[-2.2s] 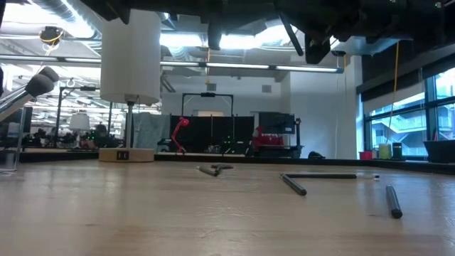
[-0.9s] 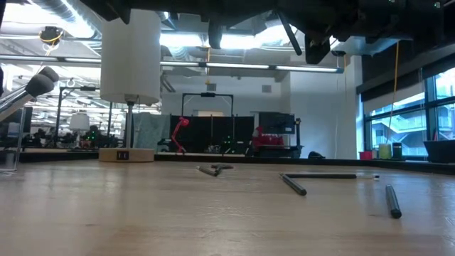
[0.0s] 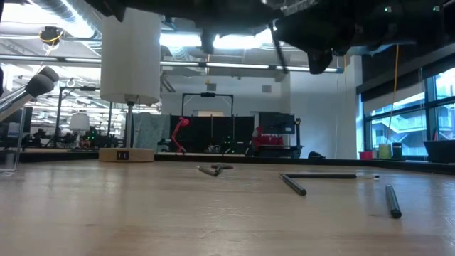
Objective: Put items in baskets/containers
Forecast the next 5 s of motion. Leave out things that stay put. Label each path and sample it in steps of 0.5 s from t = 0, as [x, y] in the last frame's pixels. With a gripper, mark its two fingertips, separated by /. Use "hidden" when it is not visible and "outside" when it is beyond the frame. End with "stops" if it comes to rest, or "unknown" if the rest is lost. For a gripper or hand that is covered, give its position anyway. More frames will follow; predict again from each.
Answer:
slim black makeup brush: [275, 38] [165, 26] [55, 14] hidden hidden hidden hidden hidden hidden hidden hidden
large fluffy powder brush: [221, 167] [221, 167] [221, 167] [221, 167] [221, 167] [221, 167] [221, 167] [221, 167] [220, 167] [216, 168] [205, 125]
thin black brush with silver ferrule: [206, 171] [206, 171] [206, 171] [206, 171] [206, 171] [206, 171] [206, 171] [206, 171] [201, 170] [173, 169] [138, 167]
robot's left gripper: [274, 17]/[275, 15] [198, 27]/[199, 24] outside [27, 3]/outside outside [119, 26]/[121, 22] [235, 93]/[242, 90] [231, 151]/[237, 150] [220, 167]/[226, 167] [218, 171]/[219, 171] [228, 127]/[229, 127]
robot's right gripper: [275, 28]/[273, 35] [277, 85]/[283, 95] [283, 99]/[290, 106] [283, 99]/[290, 106] [283, 99]/[290, 106] [283, 99]/[290, 105] [310, 26]/[313, 40] [366, 57]/[373, 66] [365, 55]/[373, 64] [360, 55]/[368, 63] [360, 55]/[368, 63]

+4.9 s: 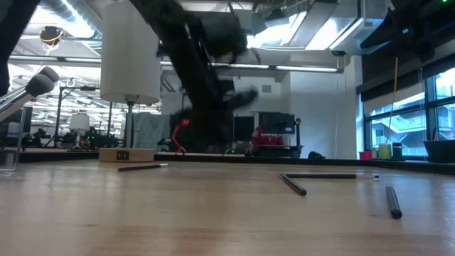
large fluffy powder brush: [212, 148] [176, 35] hidden hidden [17, 25] [10, 25] [3, 64] stops
thin black brush with silver ferrule: [144, 167] [115, 166] [91, 164] [71, 164] [55, 163] [43, 163] stops
robot's left gripper: [228, 147]/[230, 147] [181, 39]/[182, 37] outside [49, 33]/[49, 32] outside outside outside [71, 29]/[78, 23] [63, 89]/[74, 95] [61, 129]/[70, 134] [43, 144]/[52, 150]
robot's right gripper: [360, 55]/[368, 63] [360, 56]/[367, 65] [355, 62]/[362, 70] [353, 60]/[361, 69] stops

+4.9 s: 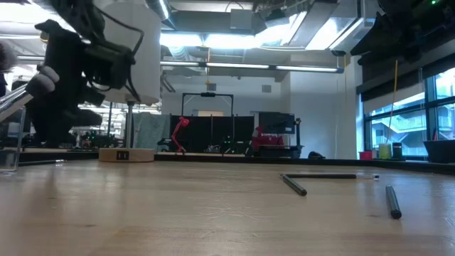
thin black brush with silver ferrule: [39, 163] [39, 163] [39, 163] [39, 163] [39, 163] [39, 163] [43, 163] [70, 148] [109, 79] hidden hidden
robot's left gripper: [44, 141]/[53, 147] [63, 148]/[72, 153] [60, 148]/[68, 153] [59, 149]/[68, 154] [47, 162]/[57, 166] [36, 164]/[41, 167] [43, 167]/[44, 168] [71, 150]/[72, 150] [125, 84]/[125, 84] outside outside

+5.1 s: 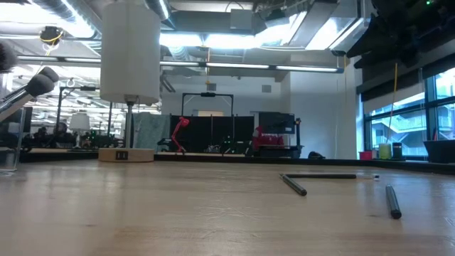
robot's left gripper: outside outside outside outside [166, 20]/[178, 11] [284, 138]/[301, 130] [279, 165]/[296, 160] [277, 162]/[294, 157] [275, 178]/[292, 173] [236, 194]/[250, 195] [293, 128]/[300, 129]
robot's right gripper: [348, 63]/[355, 72] [346, 61]/[353, 70] [345, 63]/[352, 72] [342, 58]/[349, 69] [340, 56]/[345, 66] [353, 67]/[359, 74] [353, 68]/[359, 76] [351, 71]/[358, 79] [344, 78]/[351, 85] stops

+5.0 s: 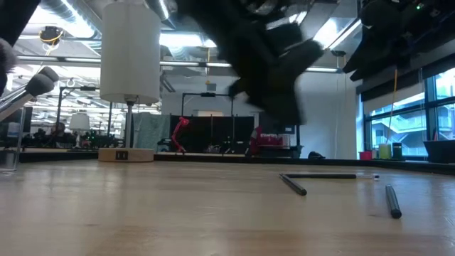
long black brush with silver ferrule: [331, 176] [331, 176] [329, 176] [324, 175] [315, 159] [292, 87] [273, 39] [262, 11] [264, 11] [265, 12] [265, 16]
robot's left gripper: [293, 128]/[300, 129] [357, 144]/[365, 144] [350, 167]/[356, 168] [339, 177]/[343, 178] [328, 166]/[329, 166] [289, 84]/[291, 84] [261, 29]/[263, 29] [262, 10]/[264, 10] [268, 11]/[270, 10] [271, 14]/[274, 14] [273, 17]/[275, 17]
robot's right gripper: [345, 77]/[352, 84] [351, 68]/[356, 76] [352, 69]/[358, 76] [352, 69]/[358, 76] [351, 68]/[357, 75] [344, 72]/[355, 78] [320, 12]/[315, 37] outside/[287, 28] [270, 2]/[267, 30] [270, 9]/[269, 21] [269, 12]/[269, 17]

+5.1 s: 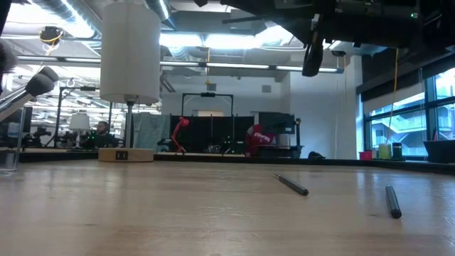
long black brush with silver ferrule: [265, 17] [274, 16] [156, 129] [63, 218] hidden hidden hidden hidden hidden hidden hidden
fine-tipped black makeup brush: [291, 184] [291, 184] [303, 185] [313, 185] stops
robot's left gripper: [272, 17]/[275, 17] [267, 19]/[277, 16] [257, 61]/[268, 57] [39, 181]/outside outside [41, 152]/outside outside outside stops
robot's right gripper: [270, 12]/[269, 17] [267, 31]/[267, 36] [266, 59]/[267, 63] [293, 48]/[294, 51] [299, 39]/[300, 42] [299, 38]/[300, 41] [299, 40]/[300, 43] [298, 37]/[299, 40] [292, 23]/[292, 26] stops

